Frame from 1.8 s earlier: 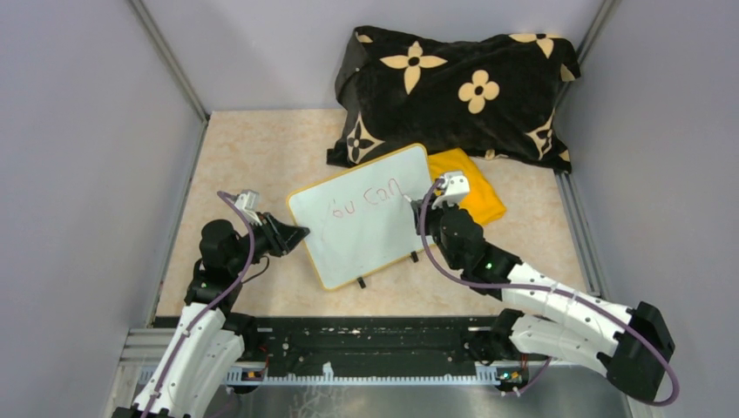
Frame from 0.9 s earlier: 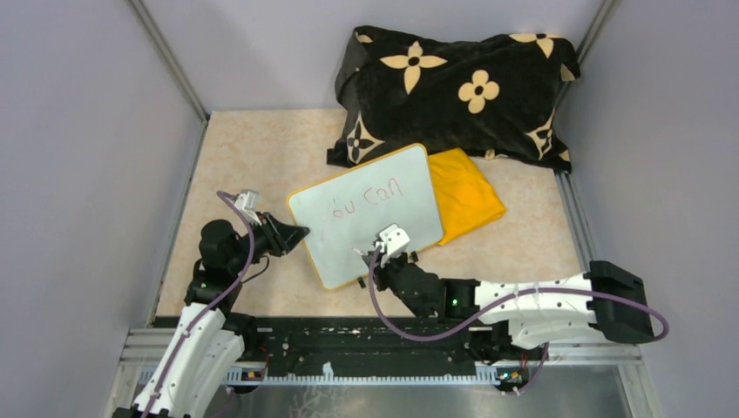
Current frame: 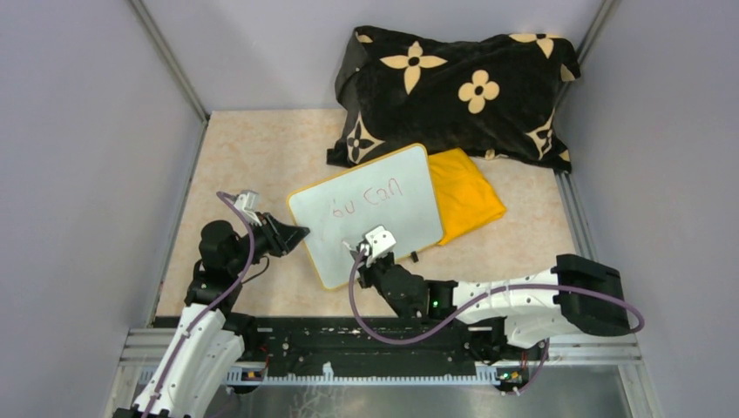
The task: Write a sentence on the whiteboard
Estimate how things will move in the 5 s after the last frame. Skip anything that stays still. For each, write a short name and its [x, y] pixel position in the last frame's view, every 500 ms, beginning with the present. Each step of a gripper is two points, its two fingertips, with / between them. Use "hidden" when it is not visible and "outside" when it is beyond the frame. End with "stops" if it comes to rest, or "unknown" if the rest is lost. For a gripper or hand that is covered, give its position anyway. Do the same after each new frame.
white marker pen: [353, 251] [352, 250] [351, 252] [352, 258] [354, 263] [353, 263] [348, 262] [346, 266] [351, 267] [358, 260] [361, 259]
robot's right gripper: [352, 249]/[356, 247] [353, 248]/[356, 246] [352, 251]/[355, 250] [353, 259]/[356, 257] [357, 265]/[360, 263] [356, 264]/[358, 262] [350, 261]/[353, 259] [345, 265]/[348, 263] [354, 267]/[357, 265] [358, 257]/[361, 255] [363, 254]/[366, 253]

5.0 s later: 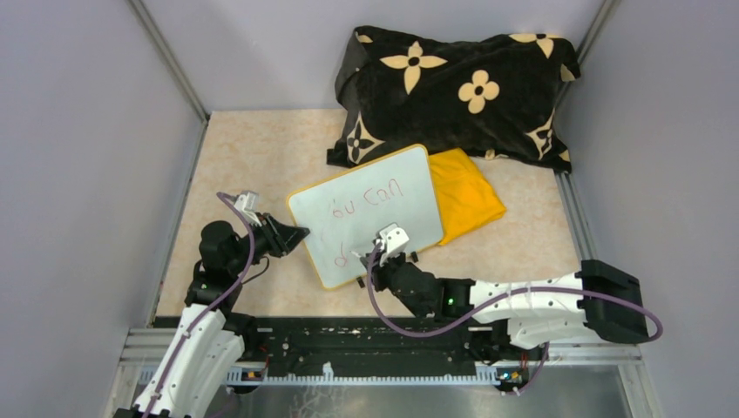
white marker pen: [361, 259] [360, 260] [362, 262] [366, 261] [366, 258] [365, 255] [362, 257] [380, 241] [394, 225] [384, 236] [381, 239]
robot's right gripper: [363, 255]/[366, 254] [362, 257]/[365, 255] [362, 259]/[365, 257] [368, 259]/[371, 257] [368, 256]/[371, 254] [364, 253]/[367, 252] [359, 256]/[362, 255] [380, 241]/[383, 240] [403, 217]/[406, 216] [384, 236]/[387, 235] [381, 237]/[384, 235]

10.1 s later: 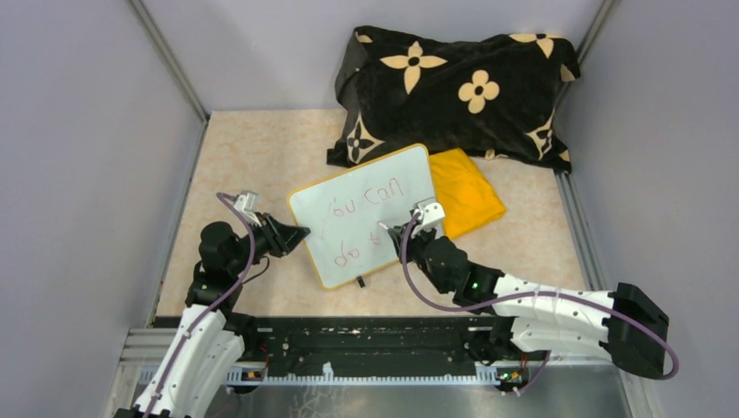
white marker pen: [388, 230] [388, 231] [391, 240] [392, 246] [391, 245] [391, 243] [393, 238] [396, 235] [397, 238] [401, 242] [405, 240]
robot's right gripper: [391, 228]/[394, 226] [390, 228]/[393, 227] [394, 238]/[397, 236] [395, 244]/[398, 243] [394, 243]/[397, 242] [394, 238]/[397, 237] [395, 235]/[398, 234] [399, 232]/[402, 231] [400, 235]/[402, 234] [405, 240]/[408, 239] [407, 237]/[410, 236]

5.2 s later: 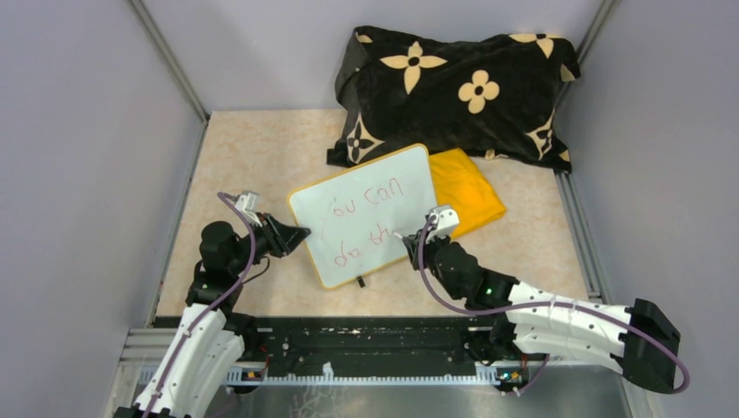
white marker pen: [404, 239] [402, 236] [401, 236] [402, 237] [406, 238] [402, 232] [402, 229] [406, 229] [409, 228] stops
robot's right gripper: [406, 236]/[409, 235] [405, 233]/[408, 232] [403, 232]/[406, 231] [405, 236]/[408, 235] [408, 236]/[411, 235] [403, 228]/[406, 227] [402, 226]/[405, 225] [408, 224]/[411, 223] [414, 225]/[417, 224] stops

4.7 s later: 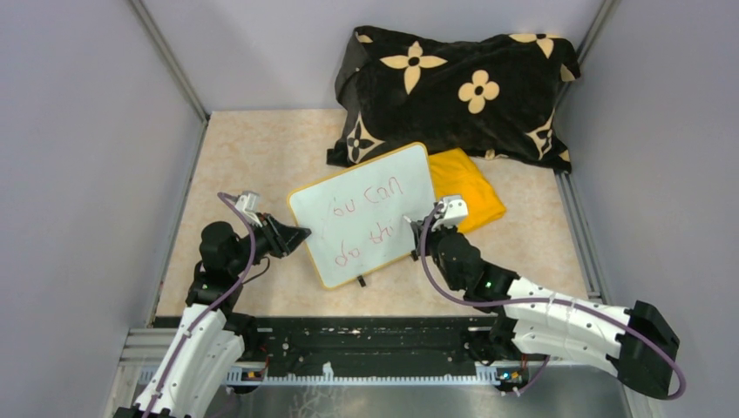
white marker pen: [412, 224] [412, 223] [408, 221] [403, 225] [407, 228] [412, 231] [411, 234] [406, 238] [410, 237] [425, 234] [434, 234]
robot's right gripper: [414, 221]/[418, 221] [414, 220]/[418, 220] [410, 219]/[413, 218] [405, 222]/[408, 221] [410, 226]/[414, 225] [414, 227]/[417, 227] [413, 230]/[416, 229] [406, 235]/[409, 234] [410, 235]/[413, 234] [434, 228]/[437, 227] [436, 231]/[439, 230]

